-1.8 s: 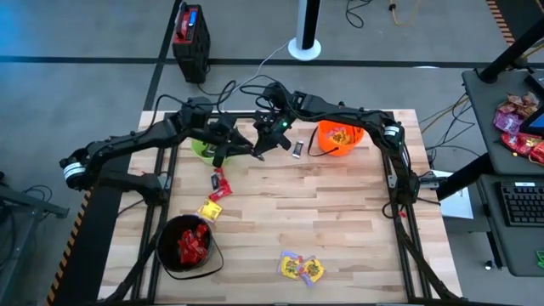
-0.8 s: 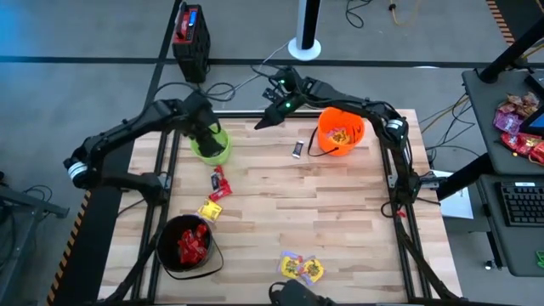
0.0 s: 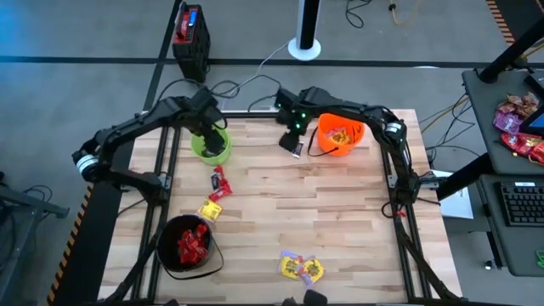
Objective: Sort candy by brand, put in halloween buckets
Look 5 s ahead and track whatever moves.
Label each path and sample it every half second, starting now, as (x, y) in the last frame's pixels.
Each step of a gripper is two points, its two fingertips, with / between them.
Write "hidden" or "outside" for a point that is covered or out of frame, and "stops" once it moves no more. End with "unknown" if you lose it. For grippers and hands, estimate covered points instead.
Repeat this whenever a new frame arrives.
dark chocolate bar with silver ends: (298, 150) hidden hidden (279, 173) (279, 173) (279, 173) (279, 173) (278, 173) (277, 174) (277, 174) hidden
robot's left gripper: (212, 132)/(216, 138) (213, 101)/(218, 106) (212, 102)/(216, 107) (217, 118)/(221, 123) (219, 120)/(222, 125) (219, 124)/(222, 129) (216, 123)/(219, 127) (219, 129)/(221, 133) (238, 147)/(239, 152) (256, 140)/(256, 140) (250, 136)/(250, 136)
robot's right gripper: (288, 144)/(291, 139) (298, 151)/(298, 151) (284, 168)/(284, 168) (280, 163)/(281, 163) (284, 170)/(284, 169) (276, 174)/(282, 168) (280, 177)/(282, 174) (278, 171)/(278, 171) (288, 177)/(288, 177) (274, 170)/(274, 169) (278, 192)/(278, 192)

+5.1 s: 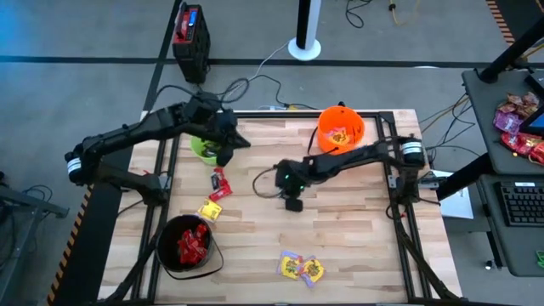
robot's left gripper: (250, 145)/(250, 145) (268, 177)/(268, 177) (278, 193)/(278, 193) (280, 196)/(280, 196) (281, 195)/(281, 195) (282, 196)/(282, 196) (280, 197)/(280, 197) stops
robot's right gripper: (282, 192)/(282, 192) (310, 199)/(310, 199) (307, 198)/(310, 198) (293, 199)/(300, 200) (293, 198)/(297, 198) (293, 196)/(293, 196) (303, 193)/(303, 193) (290, 197)/(296, 198) (284, 194)/(291, 195) (284, 197)/(288, 197) (287, 198)/(287, 197)

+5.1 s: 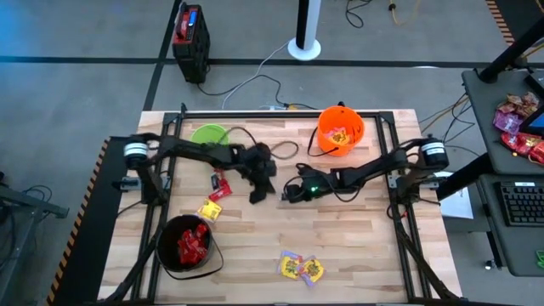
dark chocolate bar with silver ends: (289, 195) (274, 165) (262, 163) (258, 163) (258, 163) (258, 162) (257, 159) (256, 156) (247, 147) (222, 149) (213, 150)
robot's left gripper: (275, 193)/(275, 193) (261, 165)/(260, 170) (264, 157)/(262, 164) (261, 167)/(260, 169) (261, 166)/(260, 168) (260, 165)/(259, 167) (256, 165)/(256, 165) (256, 161)/(256, 161) (249, 150)/(249, 150) (200, 139)/(200, 139) (204, 139)/(208, 146)
robot's right gripper: (287, 196)/(287, 196) (275, 165)/(275, 165) (259, 162)/(259, 161) (255, 162)/(256, 161) (255, 160)/(256, 159) (255, 158)/(256, 157) (255, 157)/(257, 154) (255, 155)/(259, 147) (257, 140)/(265, 131) (261, 132)/(270, 125) (273, 160)/(282, 155)

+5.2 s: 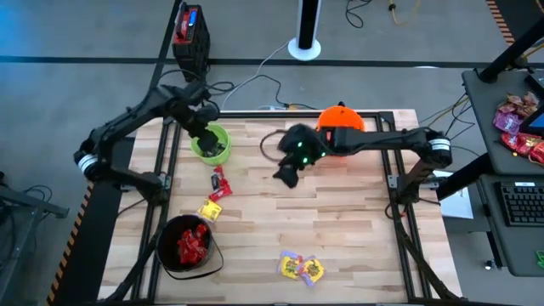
red KitKat candy: (220, 193) (220, 193) (220, 193) (221, 192) (232, 192) (245, 179) (246, 166) (243, 162) (237, 165) (212, 180) (187, 196)
robot's left gripper: (211, 142)/(215, 147) (204, 147)/(210, 151) (201, 145)/(206, 151) (202, 145)/(207, 151) (202, 145)/(206, 152) (220, 169)/(220, 177) (234, 173)/(234, 179) (249, 164)/(247, 170) (252, 166)/(251, 168) (251, 165)/(251, 165) (216, 183)/(216, 184)
robot's right gripper: (274, 175)/(279, 165) (246, 195)/(245, 180) (222, 198)/(221, 183) (228, 200)/(227, 189) (233, 196)/(233, 194) (252, 185)/(252, 182) (261, 167)/(261, 164) (253, 166)/(254, 163) (254, 170)/(255, 167) (254, 171)/(254, 166) (261, 178)/(263, 162)

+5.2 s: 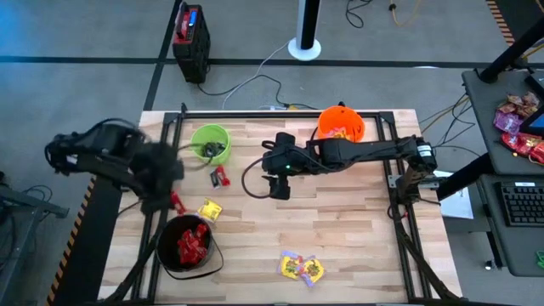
red KitKat candy: (177, 202) (187, 238) stops
yellow and purple candy packet: (290, 265) (290, 265) (290, 265) (290, 265) (290, 265) hidden hidden (334, 128) stops
robot's left gripper: (176, 206)/(176, 206) (172, 231)/(172, 238) (196, 215)/(195, 225) (210, 201)/(210, 211) (211, 200)/(210, 211) (211, 195)/(212, 205) (210, 187)/(211, 196) (219, 165)/(222, 173) (223, 166)/(227, 171) (222, 178)/(228, 179) (220, 178)/(230, 178)
robot's right gripper: (264, 176)/(266, 159) (267, 186)/(271, 172) (291, 247)/(293, 234) (292, 262)/(294, 250) (288, 262)/(291, 251) (281, 248)/(281, 247) (284, 168)/(284, 168) (343, 121)/(343, 120) (337, 118)/(346, 113) (314, 112)/(324, 106) (314, 114)/(323, 106)

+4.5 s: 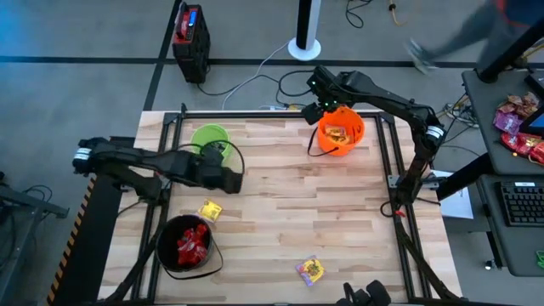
red KitKat candy: hidden hidden hidden hidden hidden hidden (202, 214) (195, 222) (188, 229) (181, 236) (178, 239)
robot's left gripper: (222, 178)/(228, 179) (220, 178)/(230, 178) (220, 178)/(229, 179) (222, 177)/(230, 178) (224, 180)/(228, 180) (231, 183)/(231, 184) (198, 216)/(198, 217) (174, 231)/(174, 232) (174, 228)/(175, 234) (177, 228)/(177, 236) (179, 214)/(180, 223)
robot's right gripper: (314, 112)/(324, 106) (314, 114)/(323, 106) (315, 114)/(324, 106) (315, 115)/(324, 107) (315, 115)/(324, 107) (315, 115)/(324, 107) (312, 118)/(321, 110) (294, 142)/(302, 134) (265, 179)/(269, 169) (232, 210)/(234, 199) (214, 212)/(216, 202)

